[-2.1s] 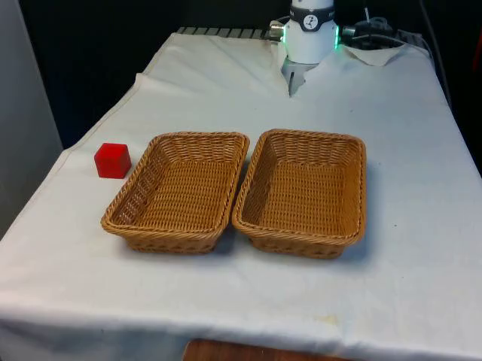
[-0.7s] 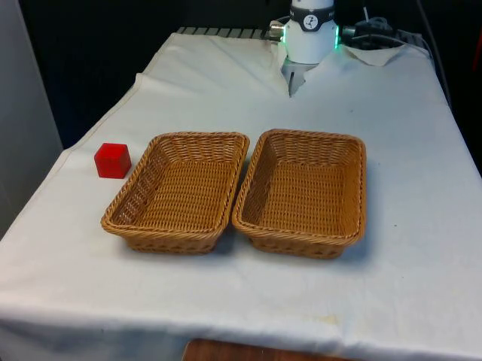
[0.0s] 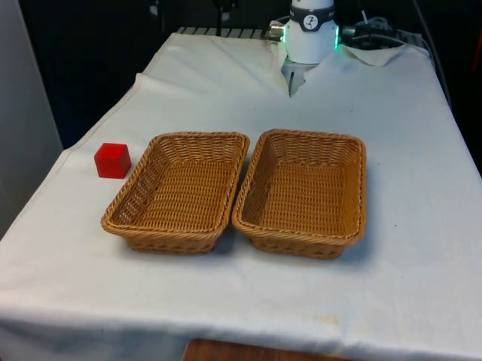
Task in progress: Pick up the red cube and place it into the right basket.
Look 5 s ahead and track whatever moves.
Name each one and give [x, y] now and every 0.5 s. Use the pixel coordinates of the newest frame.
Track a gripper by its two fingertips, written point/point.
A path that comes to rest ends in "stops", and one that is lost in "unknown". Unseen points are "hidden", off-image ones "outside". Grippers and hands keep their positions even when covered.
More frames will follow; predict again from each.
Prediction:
black robot gripper: [163, 32]/[218, 35] [138, 53]/[191, 57] [123, 73]/[174, 77] [108, 92]/[157, 96] [95, 105]/[143, 108] [86, 114]/[134, 118] [79, 125]/[127, 128] [75, 137]/[123, 139] [74, 144]/[122, 143] [75, 147]/[123, 147] [81, 151]/[128, 149]

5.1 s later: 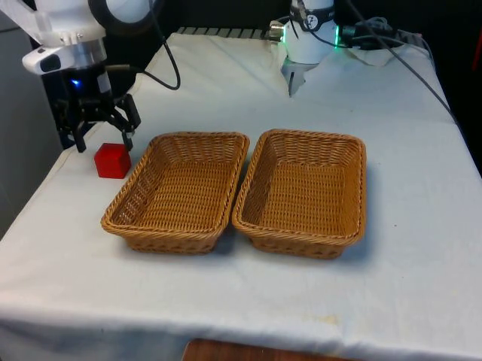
red cube: [112, 161] [112, 161] [112, 161] [115, 161] [119, 161] [107, 139] [99, 120] [105, 113] [111, 106] [125, 107] [150, 118]
black robot gripper: [82, 152]/[130, 150] [88, 156]/[134, 152] [95, 162]/[140, 157] [100, 162]/[138, 160] [104, 160]/[134, 162] [91, 138]/[123, 140] [82, 118]/[116, 121] [87, 112]/[122, 115] [91, 106]/[128, 109] [106, 108]/[143, 111] [132, 120]/[169, 124]

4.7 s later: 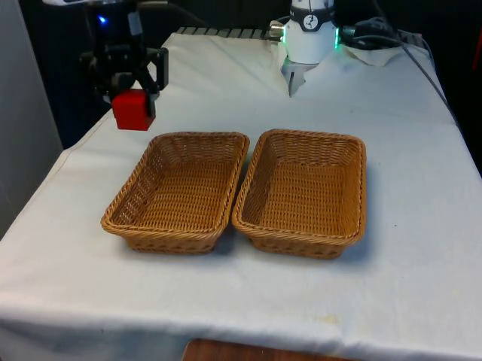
red cube: [133, 110] [162, 124] [176, 146] [191, 168] [196, 179] [200, 187] stops
black robot gripper: [114, 111]/[151, 114] [144, 126]/[180, 130] [158, 148]/[193, 151] [174, 169]/[209, 173] [178, 179]/[212, 183] [171, 180]/[221, 180] [174, 154]/[226, 152] [178, 127]/[231, 123] [187, 100]/[244, 95] [203, 75]/[263, 68] [214, 61]/[276, 53]

